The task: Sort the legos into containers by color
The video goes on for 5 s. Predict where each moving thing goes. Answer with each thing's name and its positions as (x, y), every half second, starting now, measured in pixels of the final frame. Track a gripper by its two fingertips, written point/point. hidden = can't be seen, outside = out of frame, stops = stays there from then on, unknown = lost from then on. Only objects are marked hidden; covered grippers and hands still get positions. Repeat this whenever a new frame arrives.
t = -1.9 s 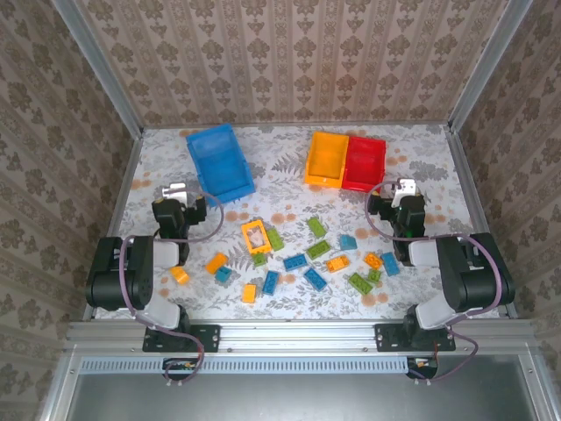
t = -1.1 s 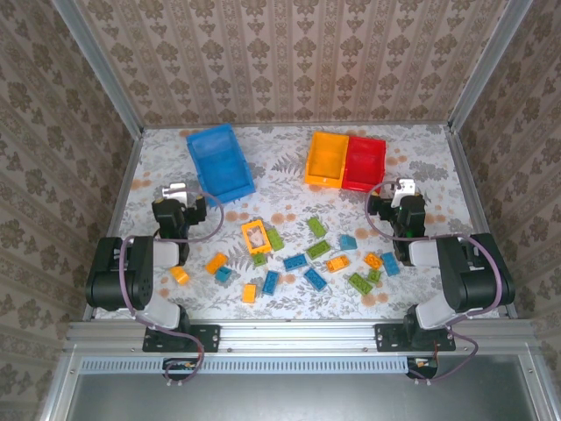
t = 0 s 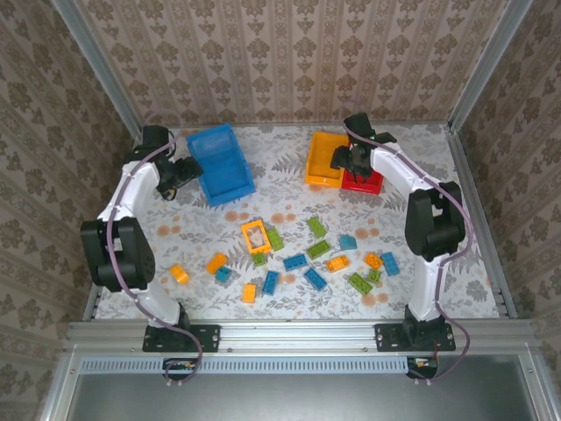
blue bin: (220, 164) (220, 164) (237, 169) (249, 173) stops
yellow bin: (326, 160) (326, 160) (310, 168) (300, 174) stops
red bin: (364, 164) (364, 164) (349, 169) (339, 174) stops
orange window frame lego: (256, 237) (256, 237) (256, 237) (256, 237) (256, 237) (256, 237) (256, 237) (256, 237) (253, 229) (253, 197) (252, 166)
robot's left gripper: (175, 189)/(196, 175) (184, 176)/(201, 168) (208, 177)/(212, 176) (228, 179)/(232, 179) (219, 176)/(236, 176) (228, 226)/(243, 220) (239, 241)/(251, 235) (244, 240)/(249, 238) (241, 230)/(245, 229) (240, 181)/(244, 180) (243, 166)/(246, 166)
robot's right gripper: (338, 165)/(357, 170) (341, 166)/(349, 168) (331, 171)/(337, 172) (314, 182)/(320, 182) (312, 182)/(328, 183) (280, 223)/(296, 216) (275, 245)/(289, 235) (275, 244)/(290, 234) (278, 237)/(293, 228) (279, 214)/(298, 204) (269, 193)/(289, 184)

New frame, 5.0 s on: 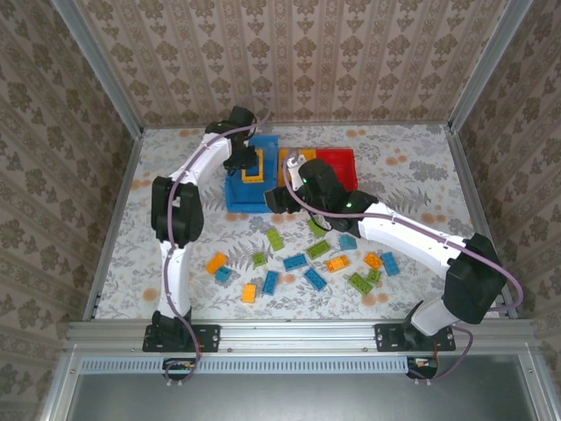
orange window frame lego: (252, 166) (260, 169) (264, 171) (264, 171) (264, 171) (264, 171) (264, 171) (264, 171) (264, 171) hidden hidden
small blue lego brick: (348, 242) (348, 242) (348, 242) (348, 242) (348, 242) (347, 224) hidden (330, 183) hidden hidden hidden
robot's left gripper: (242, 166)/(245, 166) (250, 169)/(260, 169) (242, 161)/(257, 159) (257, 200)/(278, 206) (253, 206)/(273, 212) (258, 208)/(277, 214) (264, 197)/(284, 203) (258, 219)/(279, 220) (257, 243)/(277, 240) (263, 245)/(281, 240) (274, 241)/(281, 240)
robot's right gripper: (269, 193)/(289, 184) (287, 190)/(310, 183) (341, 198)/(364, 202) (348, 219)/(364, 237) (343, 233)/(353, 253) (345, 229)/(350, 237) (329, 187)/(336, 193) (327, 185)/(339, 193) (315, 177)/(335, 184) (310, 211)/(329, 211) (312, 211)/(330, 210)

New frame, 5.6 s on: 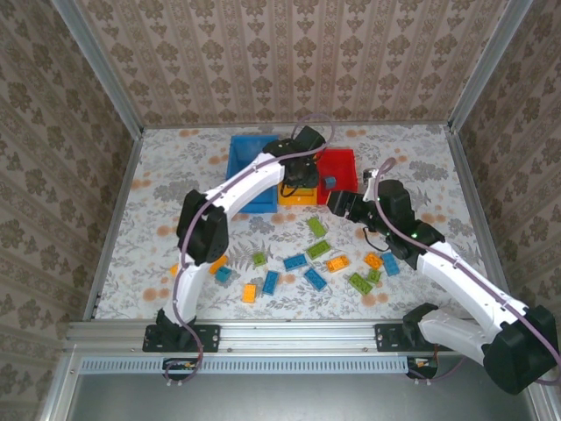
rounded orange lego brick: (179, 274) (179, 274) (179, 274) (179, 274) (179, 274) (184, 266) (211, 228) (257, 196) (257, 196) (263, 198) (263, 198)
robot's left gripper: (301, 182)/(309, 182) (297, 184)/(308, 185) (287, 184)/(302, 184) (196, 245)/(216, 235) (166, 281)/(185, 262) (177, 277)/(185, 269) (208, 226)/(215, 222) (253, 193)/(261, 192) (254, 195)/(261, 195) (251, 193)/(266, 191) (282, 205)/(298, 207)
robot's right gripper: (330, 195)/(348, 199) (333, 193)/(351, 197) (330, 196)/(349, 197) (277, 245)/(293, 227) (250, 262)/(260, 242) (243, 260)/(253, 241) (277, 210)/(294, 201) (291, 192)/(311, 188) (258, 213)/(278, 200) (295, 209)/(318, 201) (383, 247)/(402, 258)

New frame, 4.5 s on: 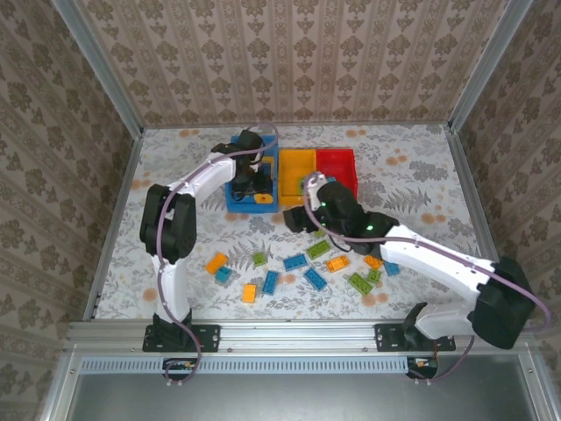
long blue lego brick: (390, 263) (390, 263) hidden hidden (393, 262) (393, 261) hidden (342, 188) stops
robot's left gripper: (251, 194)/(266, 192) (278, 201)/(294, 202) (298, 218)/(311, 222) (299, 216)/(312, 220) (307, 216)/(320, 219) (321, 216)/(332, 218) (276, 185)/(292, 184) (270, 187)/(287, 187) (259, 211)/(277, 211) (246, 254)/(267, 249) (252, 263)/(265, 259)
robot's right gripper: (287, 211)/(309, 201) (382, 242)/(401, 253) (385, 272)/(402, 282) (384, 269)/(402, 278) (386, 262)/(400, 269) (390, 256)/(399, 261) (337, 185)/(346, 187) (338, 188)/(347, 189) (332, 184)/(348, 187) (288, 217)/(307, 212) (280, 241)/(295, 230)

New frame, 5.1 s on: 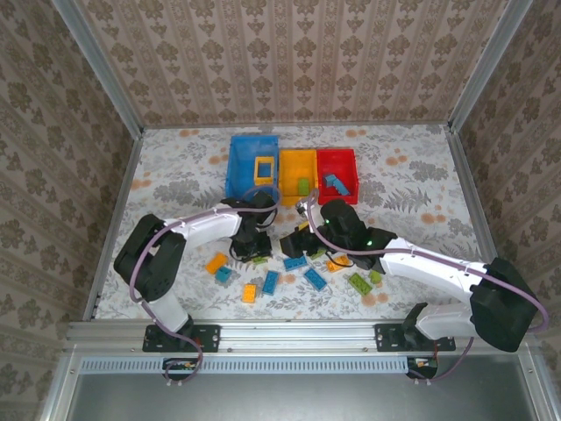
small green lego brick: (259, 258) hidden hidden (293, 189) stops
long blue lego brick: (315, 279) (315, 279) (315, 279) (315, 279) (315, 279) (315, 279) (315, 279) (320, 259) (333, 208) (336, 177) (336, 175)
robot's left gripper: (255, 260)/(264, 258) (289, 195)/(298, 195) (296, 180)/(304, 181) (293, 187)/(303, 188) (291, 188)/(305, 190) (263, 198)/(284, 200) (231, 252)/(251, 255) (237, 252)/(257, 254) (260, 221)/(280, 223) (283, 196)/(303, 199) (262, 203)/(283, 203)
robot's right gripper: (280, 240)/(295, 230) (320, 195)/(341, 194) (327, 189)/(347, 190) (329, 191)/(349, 192) (332, 197)/(352, 198) (312, 261)/(330, 250) (305, 285)/(322, 272) (312, 282)/(321, 276) (328, 215)/(337, 213) (333, 172)/(342, 171) (328, 171)/(345, 168)

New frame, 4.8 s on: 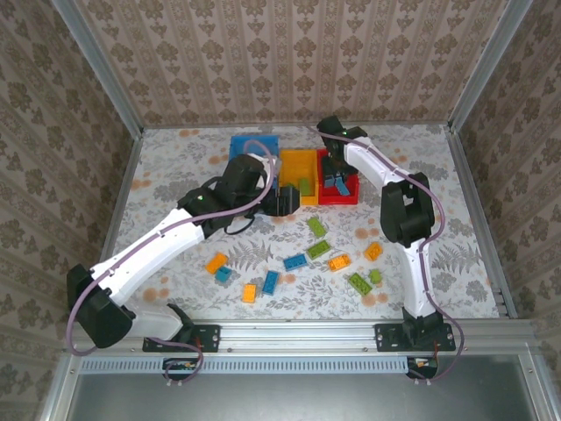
long orange lego brick: (216, 262) (216, 262) (216, 262) (216, 262) (216, 264) (219, 257) (232, 216) (244, 191) stops
robot's left gripper: (276, 196)/(297, 198) (224, 233)/(247, 226) (206, 258)/(234, 256) (208, 262)/(230, 265) (211, 260)/(224, 261) (214, 260)/(224, 261) (219, 212)/(229, 213) (242, 181)/(251, 181) (243, 187)/(255, 188) (236, 182)/(255, 181) (226, 221)/(245, 217)
robot's right gripper: (331, 175)/(346, 172) (316, 171)/(336, 168) (281, 239)/(296, 229) (279, 236)/(295, 227) (277, 237)/(292, 228) (276, 237)/(290, 229) (277, 225)/(292, 217) (284, 194)/(300, 191) (290, 198)/(306, 195) (296, 238)/(312, 223) (297, 272)/(301, 244)

